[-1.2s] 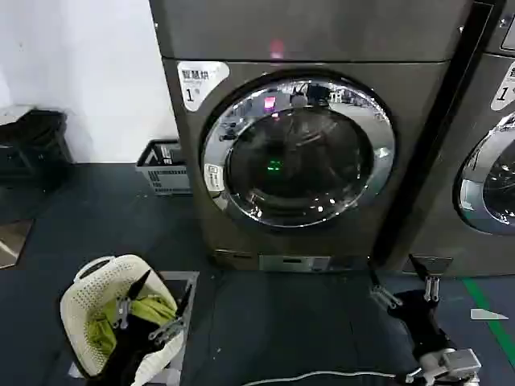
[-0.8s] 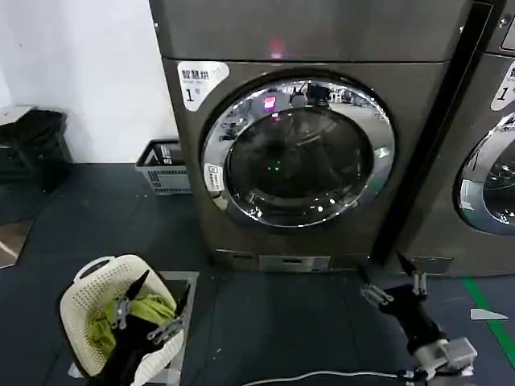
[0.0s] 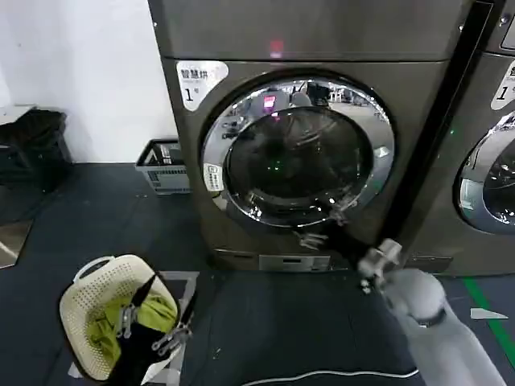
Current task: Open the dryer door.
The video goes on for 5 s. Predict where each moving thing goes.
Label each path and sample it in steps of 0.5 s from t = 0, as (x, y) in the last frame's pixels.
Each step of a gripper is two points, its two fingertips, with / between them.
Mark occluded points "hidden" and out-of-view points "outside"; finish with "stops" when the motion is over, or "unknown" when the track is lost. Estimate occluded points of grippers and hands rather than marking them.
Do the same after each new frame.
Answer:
round chrome-rimmed dryer door: (299, 153) (299, 153) (299, 153) (299, 153) (299, 165) (304, 178) (325, 196) (347, 214) (376, 228) (436, 227) (473, 221)
left gripper: (156, 273)/(197, 289) (161, 278)/(201, 298) (166, 282)/(208, 301) (167, 287)/(208, 307) (145, 263)/(182, 277) (140, 242)/(173, 253) (201, 239)/(228, 258) (263, 236)/(284, 262) (326, 233)/(343, 265) (392, 229)/(417, 261) (431, 220)/(459, 252)
right gripper: (280, 224)/(314, 199) (241, 203)/(271, 179) (219, 195)/(248, 171) (204, 190)/(231, 165) (217, 228)/(232, 197) (227, 259)/(233, 223) outside outside outside outside outside

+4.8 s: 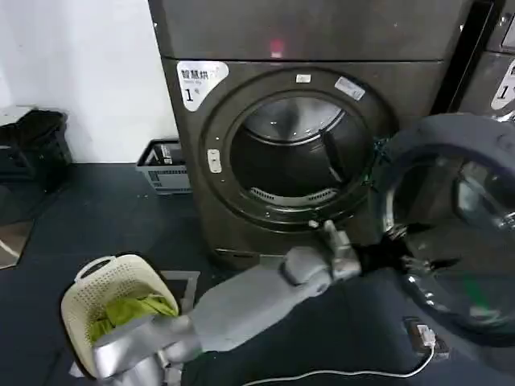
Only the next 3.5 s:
round chrome-rimmed dryer door: (472, 227) (474, 215) stops
left gripper: (432, 226)/(461, 259) (433, 214)/(460, 245) (434, 212)/(464, 247) (370, 222)/(394, 260) (261, 245)/(279, 285) (181, 272)/(196, 309) (142, 281)/(149, 319) (102, 291)/(103, 330)

